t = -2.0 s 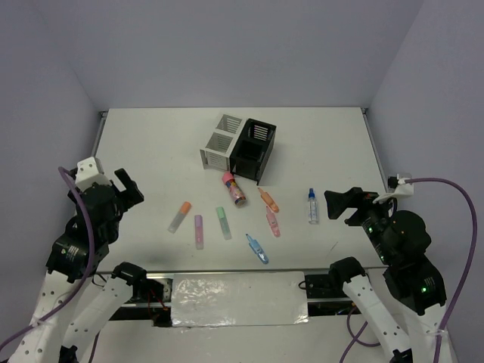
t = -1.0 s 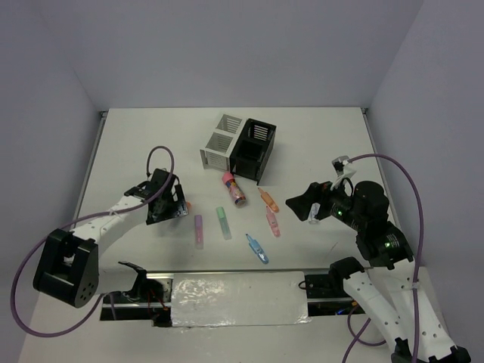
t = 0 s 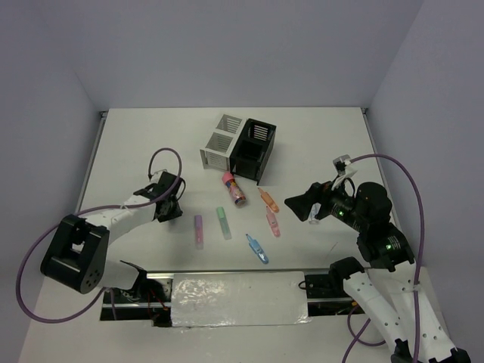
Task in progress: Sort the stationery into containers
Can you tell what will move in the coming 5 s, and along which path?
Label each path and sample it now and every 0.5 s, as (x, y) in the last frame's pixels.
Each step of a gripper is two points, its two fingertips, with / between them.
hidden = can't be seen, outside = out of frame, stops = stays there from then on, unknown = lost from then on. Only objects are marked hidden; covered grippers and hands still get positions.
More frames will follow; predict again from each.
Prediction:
orange highlighter: hidden (184, 211) (202, 206) (205, 206) (221, 182) (258, 121) (257, 132) (259, 140) hidden (259, 140) (259, 140)
robot's left gripper: (169, 217)/(176, 214) (180, 210)/(187, 208) (201, 205)/(206, 207) (204, 204)/(209, 206) (187, 198)/(207, 199) (170, 198)/(194, 200) (171, 200)/(195, 201) (177, 209)/(201, 208) (185, 232)/(203, 231) (200, 229)/(207, 229) (199, 238)/(206, 238)
robot's right gripper: (286, 199)/(304, 192) (266, 195)/(281, 191) (195, 179)/(215, 176) (201, 191)/(206, 190) (225, 162)/(230, 162) (263, 100)/(268, 99) (258, 104)/(265, 103) (252, 112)/(275, 110) (240, 149)/(266, 145) (247, 160)/(273, 155) (239, 176)/(261, 172)

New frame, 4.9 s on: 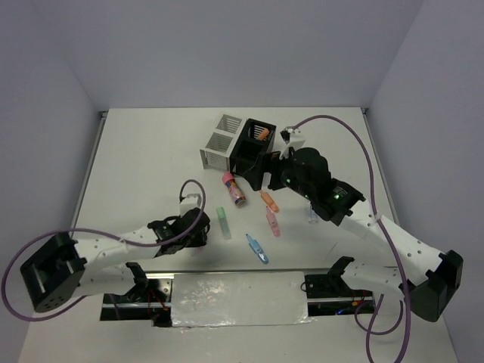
purple highlighter: hidden (213, 225) (215, 223) (233, 185) (258, 120) (265, 116) (260, 134) stops
green highlighter: (224, 223) (224, 223) (224, 223) (224, 223) (224, 223) (224, 223) (224, 223) hidden hidden hidden (215, 230)
robot's left gripper: (198, 236)/(206, 236) (210, 222)/(217, 224) (213, 219)/(219, 222) (204, 207)/(226, 214) (197, 214)/(221, 217) (200, 214)/(225, 217) (203, 218)/(228, 219) (208, 227)/(229, 226) (215, 222)/(229, 221) (210, 234)/(217, 233) (213, 226)/(219, 228)
robot's right gripper: (245, 174)/(267, 169) (212, 200)/(232, 198) (212, 204)/(220, 203) (228, 177)/(232, 177) (262, 96)/(266, 96) (266, 103)/(271, 103) (251, 108)/(274, 106) (272, 105)/(298, 106) (271, 144)/(294, 143) (265, 171)/(284, 169) (219, 209)/(238, 208)

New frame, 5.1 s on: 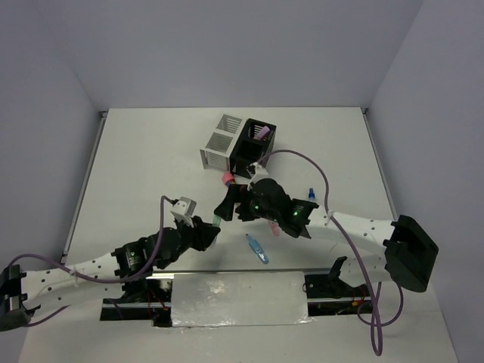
green highlighter: (215, 230) (216, 231) (248, 146) (260, 115) (257, 132) stops
blue correction tape pen: (257, 249) (257, 249) (257, 249) (257, 249) (257, 249) (257, 249) (257, 249) (257, 249) (252, 251) (235, 238) (230, 234)
robot's left gripper: (214, 225)/(219, 227) (214, 223)/(222, 227) (185, 214)/(211, 217) (180, 215)/(206, 220) (180, 214)/(207, 220) (189, 219)/(216, 222) (183, 221)/(210, 213) (171, 216)/(199, 213) (170, 219)/(198, 216) (204, 221)/(225, 218) (224, 211)/(231, 211)
robot's right gripper: (215, 211)/(235, 210) (210, 216)/(214, 216) (248, 130)/(252, 130) (257, 101)/(261, 101) (248, 109)/(267, 107) (270, 104)/(296, 105) (254, 222)/(275, 214) (250, 249)/(265, 239) (248, 252)/(252, 249) (229, 236)/(234, 233) (224, 230)/(229, 226)

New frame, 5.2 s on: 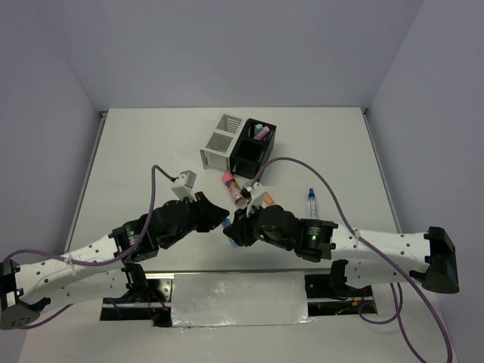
blue correction tape pen: (230, 233) (226, 225) (223, 213) (224, 204) (227, 202) (228, 198) (227, 193) (217, 201) (214, 194) (212, 190) (213, 190)
robot's left gripper: (225, 211)/(228, 211) (217, 199)/(220, 199) (215, 182)/(218, 182) (221, 189)/(223, 188) (225, 188)/(226, 187) (224, 191)/(229, 190) (221, 202)/(231, 191) (225, 197)/(231, 185) (212, 186)/(216, 181) (213, 184)/(215, 182) (212, 181)/(214, 180)
robot's right gripper: (225, 229)/(230, 225) (218, 223)/(224, 219) (222, 235)/(242, 222) (228, 214)/(241, 211) (220, 213)/(227, 212) (224, 209)/(226, 209) (224, 201)/(227, 201) (213, 207)/(215, 207) stops

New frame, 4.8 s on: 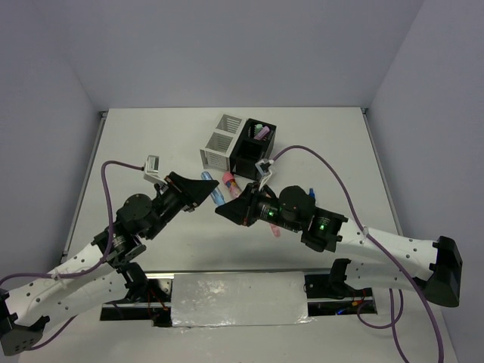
blue correction tape pen: (213, 189) (213, 191) (213, 191) (208, 188) (197, 180) (199, 181) (204, 188) (206, 196) (221, 182) (230, 121) (235, 120)
robot's left gripper: (214, 182)/(217, 181) (212, 182)/(214, 181) (213, 183)/(215, 182) (212, 182)/(214, 182) (203, 176)/(203, 177) (199, 182)/(210, 183) (192, 176)/(204, 182) (210, 186)/(211, 188) (222, 174)/(224, 175) (224, 104)/(227, 103) (228, 102)/(233, 102)
robot's right gripper: (216, 209)/(218, 208) (216, 210)/(218, 209) (216, 211)/(217, 210) (212, 208)/(214, 207) (195, 190)/(197, 189) (200, 193)/(202, 190) (204, 203)/(206, 200) (205, 208)/(206, 205) (223, 196)/(235, 182) (271, 181)/(292, 178) (278, 186)/(300, 183)

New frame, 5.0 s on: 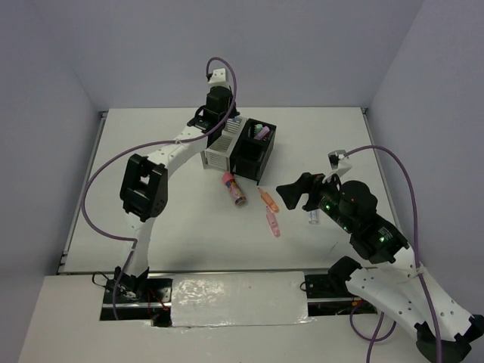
pink correction tape pen: (273, 222) (273, 222) (273, 222) (264, 220) (237, 212) (224, 207) (220, 207) (223, 205) (222, 204) (217, 202) (216, 201)
robot's left gripper: (229, 102)/(233, 102) (209, 100)/(233, 95) (168, 135)/(192, 130) (165, 180)/(190, 177) (195, 198)/(212, 197) (219, 193)/(227, 193) (217, 184)/(223, 184) (217, 185)/(226, 185) (223, 185)/(224, 184) (217, 183)/(218, 183) (216, 179)/(217, 179)
robot's right gripper: (278, 186)/(300, 183) (267, 198)/(290, 197) (267, 216)/(283, 214) (265, 226)/(269, 225) (234, 225)/(239, 223) (222, 212)/(227, 209) (221, 217)/(226, 214) (223, 214)/(229, 211) (221, 211)/(226, 208) (218, 214)/(223, 211) (223, 209)/(241, 202)

